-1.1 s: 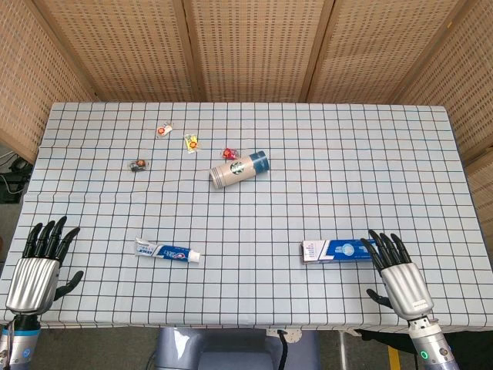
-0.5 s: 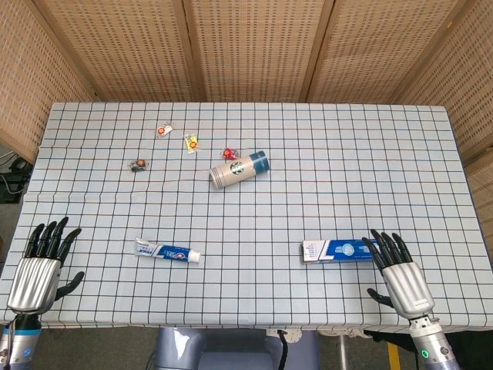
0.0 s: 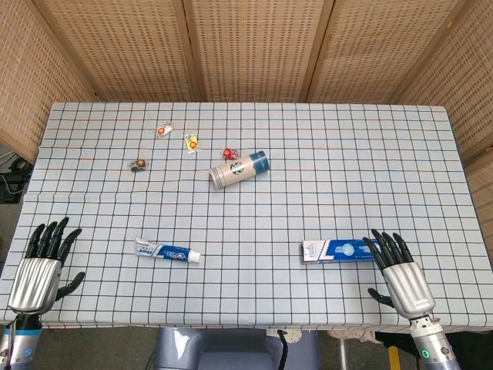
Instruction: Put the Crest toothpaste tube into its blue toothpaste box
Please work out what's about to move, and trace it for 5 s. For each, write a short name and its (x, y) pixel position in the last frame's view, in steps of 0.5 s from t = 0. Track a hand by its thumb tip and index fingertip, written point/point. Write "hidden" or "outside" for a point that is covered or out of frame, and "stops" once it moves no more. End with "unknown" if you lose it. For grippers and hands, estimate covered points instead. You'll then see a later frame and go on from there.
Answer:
Crest toothpaste tube: (167, 251) (167, 251) (167, 251) (167, 251) (168, 251) (172, 237) (165, 217) (164, 207) (164, 208) (166, 202) (185, 195)
blue toothpaste box: (344, 251) (344, 251) (344, 251) (344, 251) (344, 251) (344, 251) (344, 251) (344, 251) (344, 251) (320, 238) (297, 216)
left robot hand: (84, 273)/(81, 229) (105, 265)/(108, 227) (136, 258)/(144, 228) (148, 259)/(156, 232) (156, 258)/(162, 235) (160, 246)/(163, 230) (151, 225)/(153, 211) (149, 215)/(152, 200) (150, 217)/(153, 202) (152, 210)/(153, 196) (168, 203)/(172, 188)
right robot hand: (369, 290)/(364, 237) (371, 288)/(367, 236) (372, 286)/(369, 234) (374, 284)/(372, 232) (376, 283)/(375, 230) (371, 284)/(370, 232) (357, 271)/(351, 227) (353, 261)/(347, 224) (356, 264)/(352, 234) (332, 254)/(335, 228) (309, 234)/(314, 207)

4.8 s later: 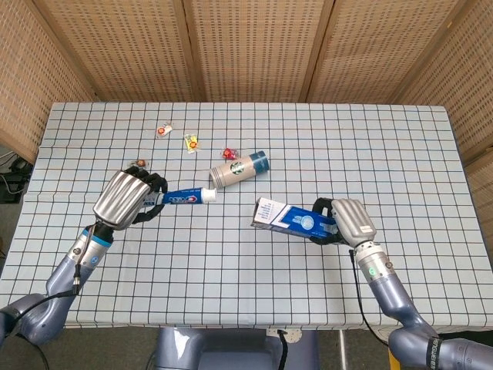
Crest toothpaste tube: (178, 197) (195, 192) (200, 180) (209, 185) (218, 189) (230, 191) (251, 188) (256, 177) hidden hidden hidden
blue toothpaste box: (297, 220) (296, 209) (297, 210) (300, 210) (301, 210) (299, 211) (293, 205) (302, 200) (311, 182) (317, 187) (327, 205)
left robot hand: (163, 205)/(165, 190) (177, 199)/(182, 183) (183, 185)/(192, 166) (194, 189)/(204, 170) (204, 192)/(215, 173) (214, 193)/(227, 173) (235, 191)/(250, 173) (263, 185)/(280, 165) (280, 174)/(302, 135) (225, 185)/(250, 146) (176, 205)/(199, 165)
right robot hand: (310, 238)/(314, 211) (307, 227)/(313, 200) (309, 227)/(313, 200) (311, 227)/(316, 199) (312, 228)/(318, 199) (310, 230)/(315, 201) (305, 224)/(310, 195) (307, 218)/(314, 190) (311, 203)/(324, 173) (321, 207)/(332, 180) (335, 223)/(344, 199)

